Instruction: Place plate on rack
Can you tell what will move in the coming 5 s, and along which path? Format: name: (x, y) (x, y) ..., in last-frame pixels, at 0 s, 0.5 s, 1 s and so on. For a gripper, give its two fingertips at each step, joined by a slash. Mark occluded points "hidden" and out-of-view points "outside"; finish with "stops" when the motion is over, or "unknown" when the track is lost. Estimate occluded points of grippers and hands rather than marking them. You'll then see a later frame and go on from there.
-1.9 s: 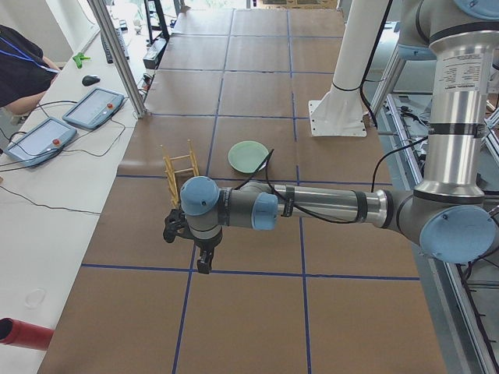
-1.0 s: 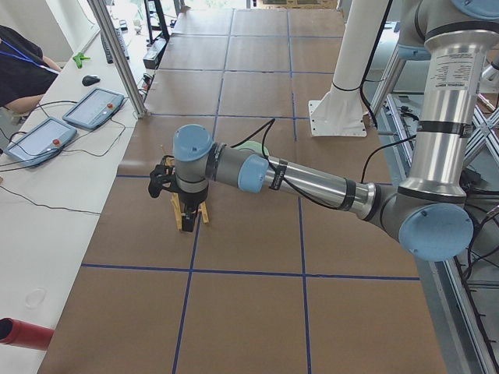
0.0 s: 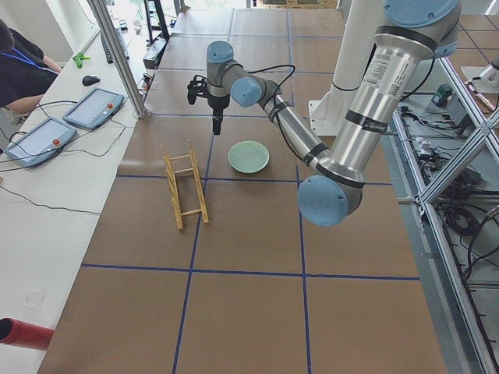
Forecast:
light green plate: (249, 157) (249, 157) (249, 157) (249, 157) (249, 157) (249, 157) (249, 157) (249, 156) (249, 155) (247, 149) (244, 138)
robot's left gripper: (217, 135)/(219, 117) (239, 131)/(239, 118) (252, 142)/(253, 131) (253, 145)/(254, 135) (251, 147)/(252, 138) (251, 147)/(252, 141) (251, 148)/(251, 143) (251, 146)/(251, 144) (250, 144)/(250, 144) (250, 136)/(250, 136) (252, 126)/(252, 126)

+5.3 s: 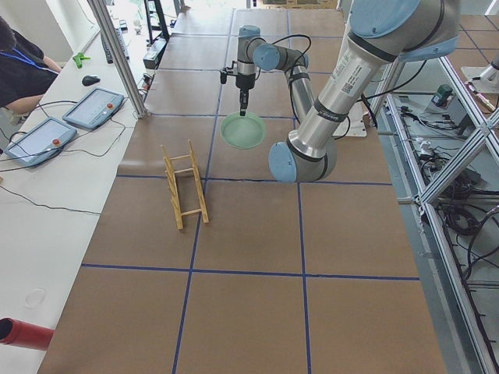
light green plate: (242, 130) (227, 126) (211, 121) (198, 118) (197, 119) (196, 121) (193, 126) (188, 133) (184, 141) (182, 141) (184, 133)
robot's left gripper: (242, 117)/(242, 116) (219, 99)/(219, 98) (201, 89)/(202, 88) (203, 96)/(203, 95) (199, 98)/(199, 97) (195, 94)/(195, 93) (184, 95)/(184, 94) (173, 117)/(173, 117) (177, 124)/(177, 123) (187, 117)/(187, 117) (189, 109)/(189, 109)

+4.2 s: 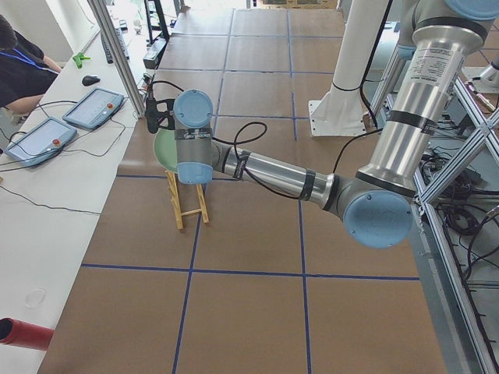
light green plate: (182, 145) (183, 137) (184, 129) (186, 122) (180, 121) (174, 120) (172, 122) (172, 125) (172, 129) (173, 131) (174, 134)
robot's left gripper: (182, 121)/(182, 120) (190, 114)/(189, 113) (190, 104)/(189, 103) (185, 99)/(185, 98) (179, 97)/(178, 96) (172, 98)/(172, 97) (167, 101)/(166, 100) (167, 105)/(167, 104) (168, 108)/(168, 108) (170, 111)/(170, 110) (171, 114)/(171, 114)

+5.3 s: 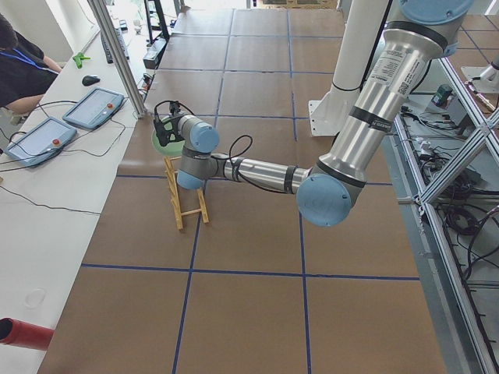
light green plate: (175, 136) (176, 139) (176, 142) (177, 146) stops
robot's left gripper: (172, 116)/(171, 115) (172, 120)/(172, 120) (172, 125)/(172, 125) (172, 128)/(172, 127) (173, 131)/(171, 125) (176, 139)/(169, 117) (177, 133)/(171, 111) (173, 129)/(171, 104) (163, 142)/(166, 117) (170, 190)/(178, 166) (179, 227)/(188, 205)

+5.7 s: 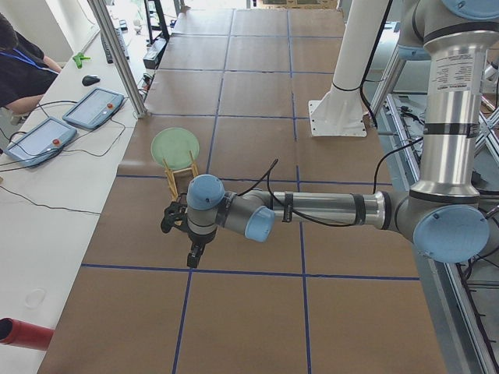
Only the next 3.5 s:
robot's left gripper: (195, 263)/(206, 238) (208, 273)/(216, 246) (211, 275)/(219, 248) (215, 280)/(223, 252) (217, 282)/(225, 254) (214, 283)/(222, 256) stops

